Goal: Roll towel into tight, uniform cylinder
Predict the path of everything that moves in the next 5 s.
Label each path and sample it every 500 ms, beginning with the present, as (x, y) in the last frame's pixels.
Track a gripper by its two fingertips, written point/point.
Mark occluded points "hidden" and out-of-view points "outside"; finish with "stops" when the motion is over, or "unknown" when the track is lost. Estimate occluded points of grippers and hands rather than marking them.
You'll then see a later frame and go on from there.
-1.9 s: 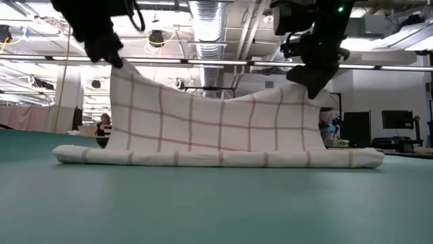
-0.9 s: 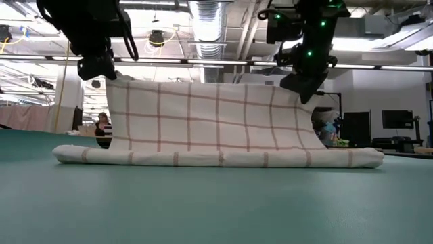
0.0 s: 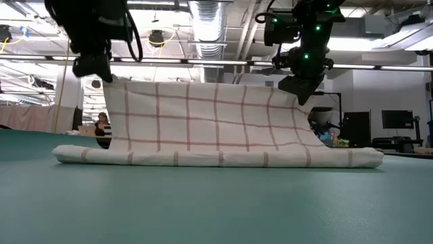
white towel with red checks: (214, 127) (212, 125) (214, 129) (213, 117) (209, 88) (204, 88) (206, 106) (209, 105) (207, 102) (206, 102) (205, 108)
left gripper: (108, 83)/(112, 81) (106, 75)/(110, 73) (105, 92)/(110, 90) (105, 45)/(109, 42) outside outside (110, 3)/(114, 1) (106, 8)/(111, 5) outside (97, 1)/(101, 0) (106, 14)/(111, 12)
right gripper: (302, 106)/(299, 103) (301, 105)/(298, 103) (299, 105)/(296, 103) (298, 69)/(294, 67) outside outside (306, 37)/(302, 35) (306, 42)/(303, 39) (306, 44)/(303, 41) (307, 50)/(304, 47) (316, 63)/(313, 61)

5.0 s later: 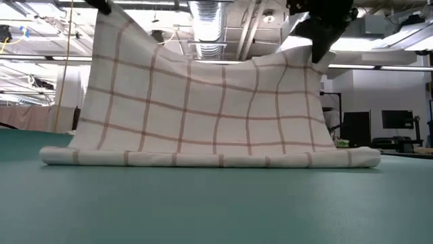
white towel with red checks: (205, 108) (209, 114) (211, 120) (212, 123) (212, 126) (214, 130) (216, 135) (220, 138) (217, 145) (216, 150) (218, 152)
left gripper: (106, 14)/(111, 12) (110, 36)/(114, 34) (110, 54)/(115, 51) (110, 70)/(114, 67) (114, 77)/(118, 73) (120, 87)/(125, 83) (125, 100)/(130, 96) (123, 108)/(128, 105) (127, 113)/(131, 110) (132, 122)/(136, 118) (137, 132)/(141, 129)
right gripper: (316, 63)/(313, 61) (314, 73)/(311, 71) (308, 77)/(305, 75) (301, 82)/(298, 80) (297, 88)/(294, 85) (294, 92)/(291, 89) (291, 96)/(288, 94) (288, 97)/(285, 95) (288, 117)/(285, 114) (290, 132)/(286, 129) (292, 140)/(288, 138)

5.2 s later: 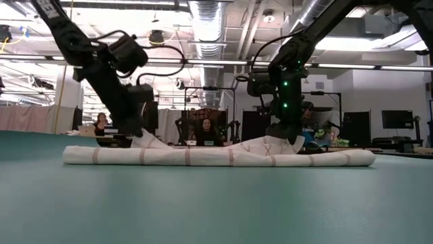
white towel with red checks: (219, 154) (219, 155) (219, 155) (221, 155) (221, 155) (221, 155) (224, 155) (230, 155) stops
left gripper: (139, 137)/(143, 134) (135, 147)/(146, 142) (138, 148)/(148, 143) (145, 149)/(151, 146) (145, 149)/(151, 146) (145, 149)/(151, 146) (145, 149)/(151, 146) (145, 149)/(151, 146) (145, 149)/(151, 146) (145, 149)/(151, 146) (143, 137)/(148, 134)
right gripper: (293, 144)/(290, 142) (294, 142)/(289, 139) (298, 138)/(292, 134) (322, 143)/(309, 140) (312, 155)/(301, 152) (311, 155)/(301, 152) (313, 155)/(306, 152) (322, 147)/(317, 145) (316, 139)/(311, 135) (309, 131)/(303, 126) (306, 127)/(299, 121)

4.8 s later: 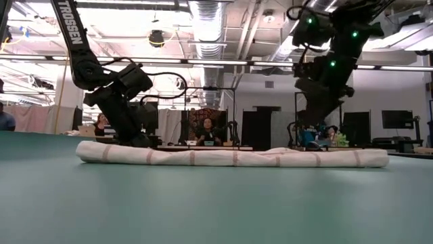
white towel with red checks: (232, 157) (229, 157) (226, 157) stops
left gripper: (145, 148)/(151, 146) (139, 124)/(144, 121) (133, 100)/(138, 97) (126, 79)/(131, 76) (118, 80)/(123, 77) (106, 107)/(115, 103) (99, 132)/(110, 126) (94, 151)/(105, 144) (87, 161)/(99, 155) (84, 161)/(95, 156) (83, 161)/(94, 156)
right gripper: (305, 127)/(298, 121) (307, 127)/(300, 121) (309, 128)/(301, 122) (321, 132)/(312, 126) (360, 146)/(349, 140) (365, 151)/(352, 143) (360, 142)/(348, 135) (358, 148)/(349, 141) (363, 160)/(355, 151) (360, 140)/(353, 134) (367, 156)/(354, 145)

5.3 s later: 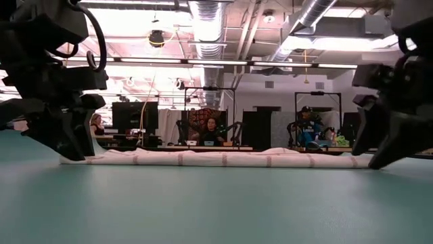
white towel with red checks: (223, 158) (223, 158) (223, 158) (223, 158) (223, 158) (223, 148) (223, 137) (223, 127) (224, 110) (225, 92) (228, 90)
left gripper: (83, 161)/(94, 156) (84, 161)/(94, 156) (85, 142)/(96, 136) (71, 143)/(86, 138) (68, 154)/(84, 148) (83, 127)/(95, 122) (99, 97)/(107, 93) (115, 67)/(119, 65) (128, 48)/(131, 46) (141, 29)/(144, 28) (146, 36)/(149, 35)
right gripper: (372, 169)/(354, 155) (365, 169)/(358, 158) (362, 169)/(359, 162) (362, 169)/(359, 163) (362, 169)/(359, 163) (350, 144)/(347, 139) (338, 118)/(334, 114) (325, 92)/(321, 88) (317, 69)/(312, 66) (308, 47)/(304, 44) (303, 39)/(299, 37)

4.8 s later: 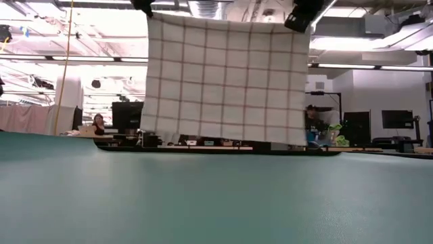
white towel with red checks: (226, 80) (231, 110) (235, 122) (239, 155) (237, 156) (237, 152) (237, 159) (238, 159) (239, 159) (238, 158) (237, 153)
left gripper: (149, 17)/(152, 16) (139, 75)/(143, 74) (106, 94)/(110, 92) (68, 120)/(72, 117) (49, 142)/(55, 139) (35, 134)/(45, 131) (3, 136)/(26, 136) (6, 152)/(32, 146) (9, 168)/(39, 157) (8, 174)/(32, 163) (11, 173)/(19, 163)
right gripper: (303, 32)/(298, 30) (303, 54)/(300, 52) (342, 75)/(338, 71) (383, 107)/(378, 103) (409, 128)/(403, 123) (429, 128)/(425, 123) (432, 127)/(430, 122) stops

